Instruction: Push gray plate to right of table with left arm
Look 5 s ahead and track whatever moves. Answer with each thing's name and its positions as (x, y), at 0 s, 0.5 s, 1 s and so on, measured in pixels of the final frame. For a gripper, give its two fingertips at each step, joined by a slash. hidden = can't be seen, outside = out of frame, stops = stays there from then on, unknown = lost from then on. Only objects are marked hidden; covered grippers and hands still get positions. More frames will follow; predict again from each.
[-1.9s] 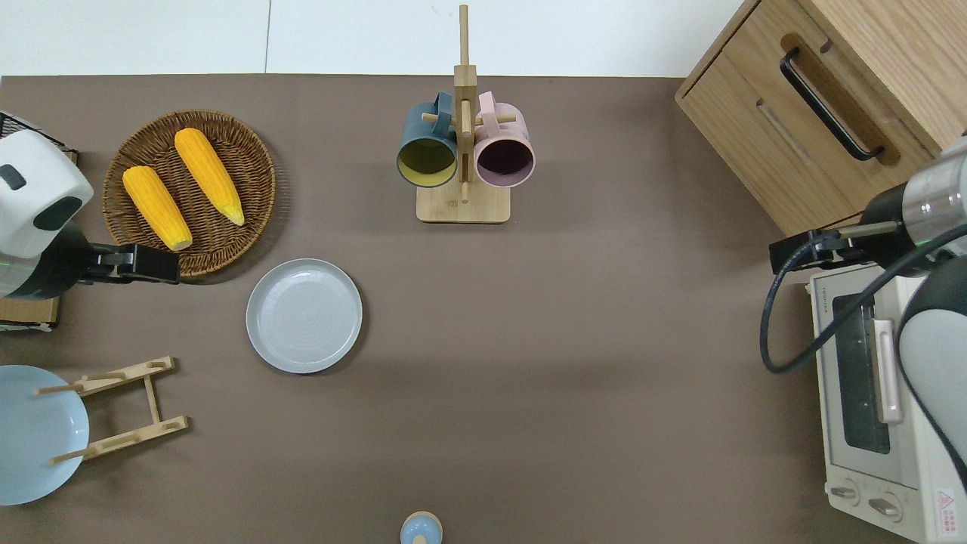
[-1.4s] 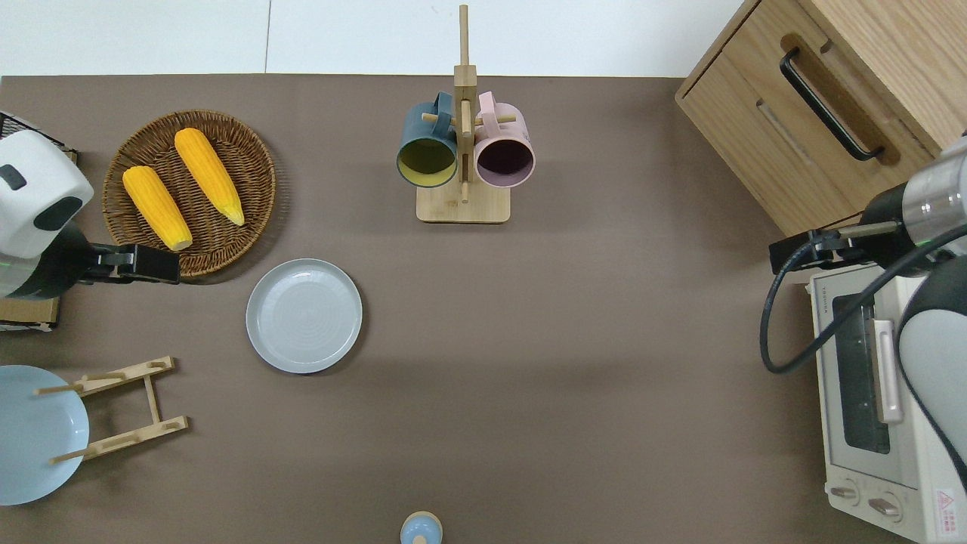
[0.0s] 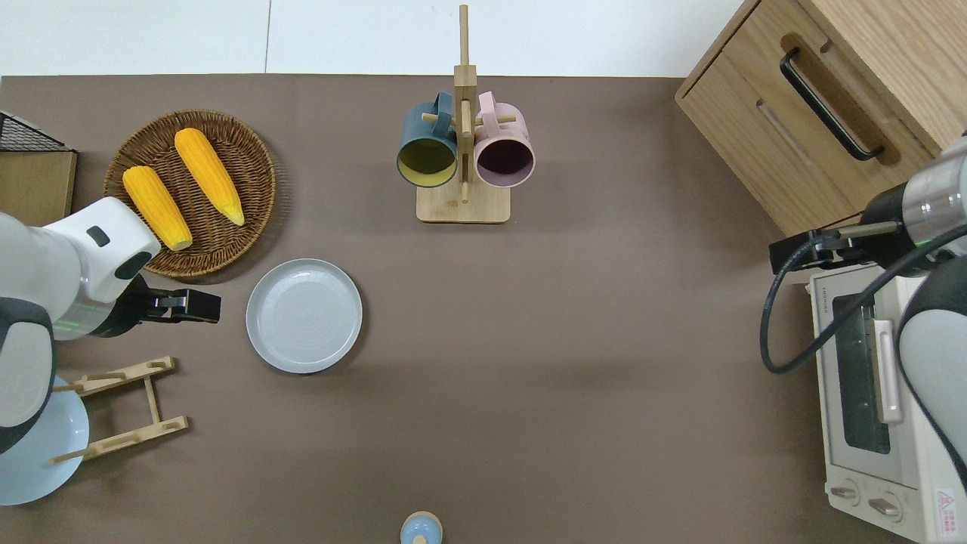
gray plate: (304, 316) (304, 316) (304, 316) (304, 316) (304, 316) (304, 316) (304, 316) (304, 318) (307, 322) (320, 324) (352, 327)
robot's left gripper: (221, 321)/(153, 323) (230, 322)/(165, 324) (242, 328)/(180, 330) (250, 331)/(191, 334) (266, 336)/(212, 339) (273, 336)/(220, 340) (273, 336)/(225, 340) (258, 336)/(248, 337) (253, 332)/(252, 333) (273, 333)/(272, 333) (308, 337)/(308, 337)

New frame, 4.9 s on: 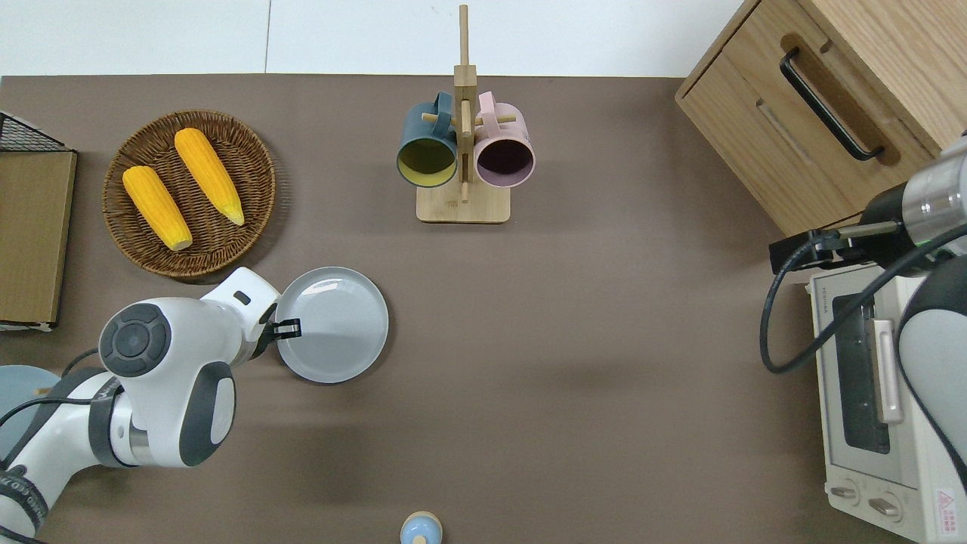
gray plate: (331, 325) (412, 332) (472, 336) (530, 339) (584, 344) (626, 351) stops
robot's left gripper: (297, 336)/(297, 336) (356, 344)/(355, 344) (424, 353)/(423, 353) (490, 359)/(489, 360) (539, 358)/(539, 358) (572, 368)/(572, 368) (588, 361)/(564, 369) (600, 353)/(550, 370) (561, 340)/(508, 354) (483, 331)/(427, 342) (396, 330)/(335, 339)

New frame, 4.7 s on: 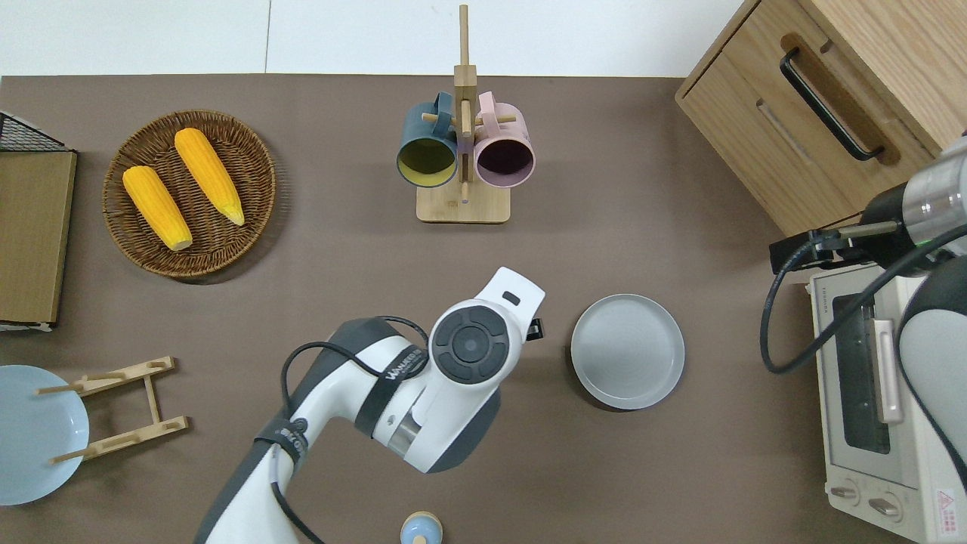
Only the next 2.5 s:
robot's left gripper: (441, 329)/(382, 339) (358, 327)/(296, 335) (266, 322)/(202, 327) (210, 316)/(140, 320) (182, 307)/(106, 311) (168, 306)/(89, 310)

